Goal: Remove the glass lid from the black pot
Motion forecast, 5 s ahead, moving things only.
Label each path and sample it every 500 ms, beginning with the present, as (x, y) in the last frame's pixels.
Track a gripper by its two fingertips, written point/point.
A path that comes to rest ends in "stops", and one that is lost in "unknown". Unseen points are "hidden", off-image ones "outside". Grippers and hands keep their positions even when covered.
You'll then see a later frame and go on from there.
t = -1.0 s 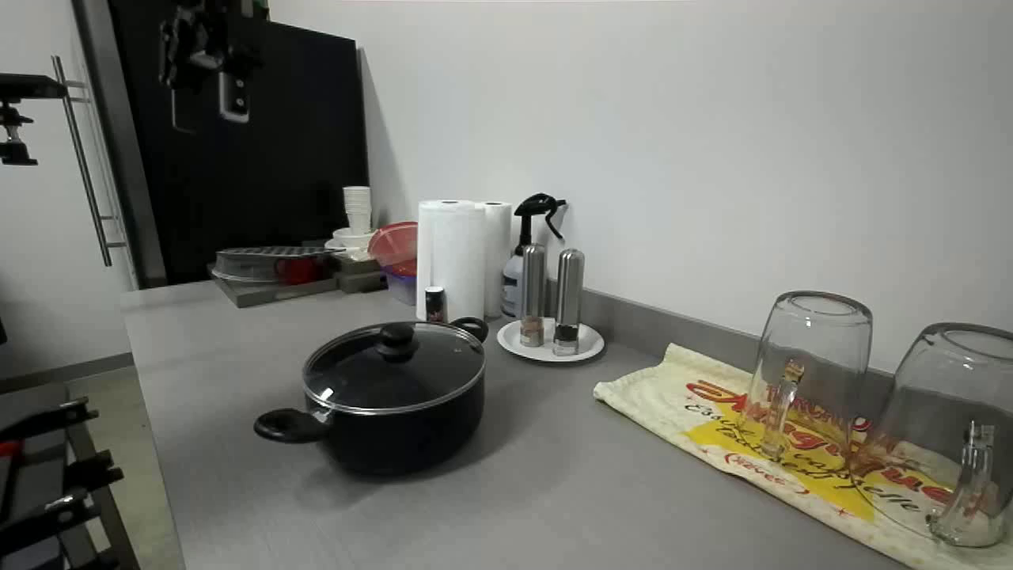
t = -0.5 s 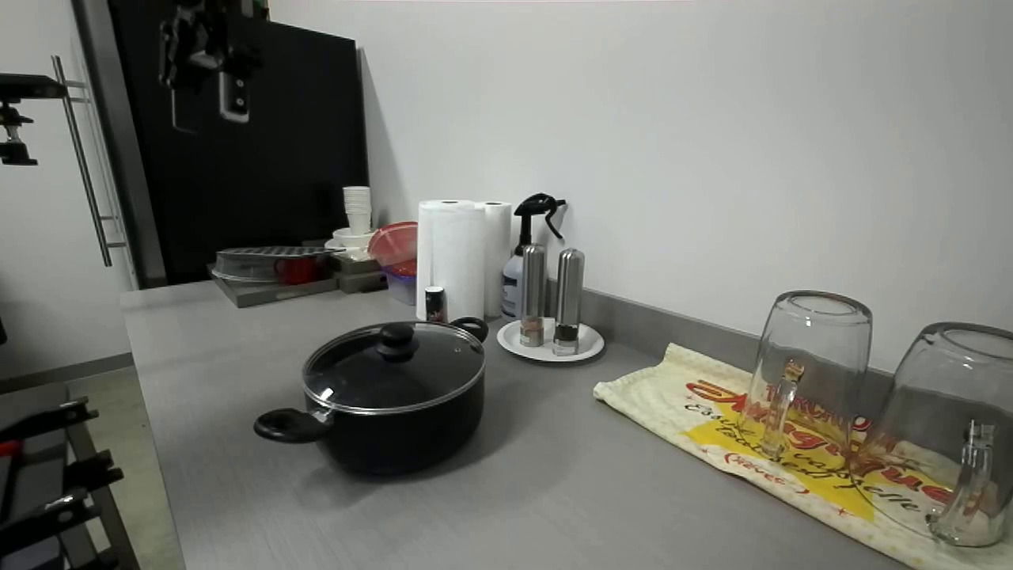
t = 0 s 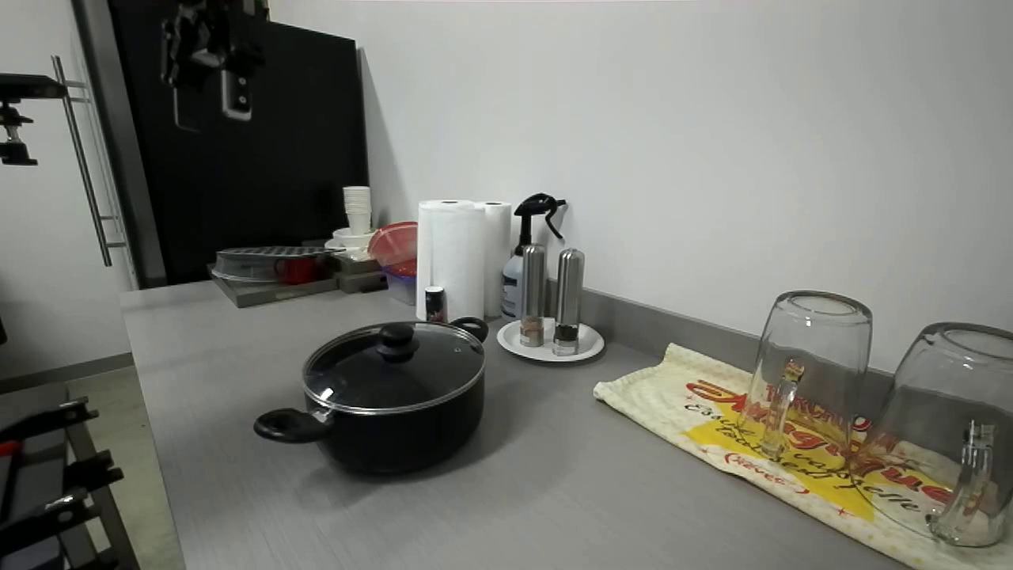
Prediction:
gripper: (237, 114)/(194, 127) (325, 66)/(279, 86) (413, 161)/(370, 163) (424, 281)/(383, 269) (412, 328)/(374, 309) (406, 329)/(370, 307) (414, 319)/(378, 299) (413, 332)/(377, 310) (408, 336)/(373, 313) (402, 348)/(370, 325) (396, 348)/(377, 335)

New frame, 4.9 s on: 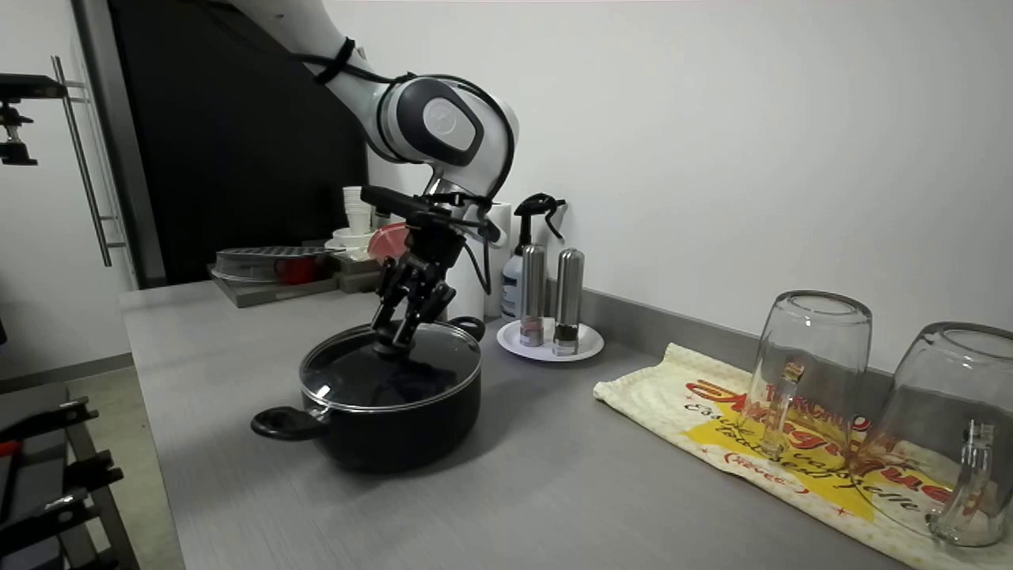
glass lid with black knob: (389, 364) (388, 357) (388, 285) (380, 214) (376, 242) (373, 278) (355, 301) (333, 322) stops
gripper: (396, 348)/(377, 335) (395, 343)/(376, 330) (394, 262)/(372, 255) (387, 190)/(363, 192) (376, 209)/(353, 211) (381, 266)/(359, 266) (368, 279)/(345, 278) (344, 307)/(322, 306) (341, 311)/(319, 311) (346, 305)/(324, 304) (341, 315)/(320, 313)

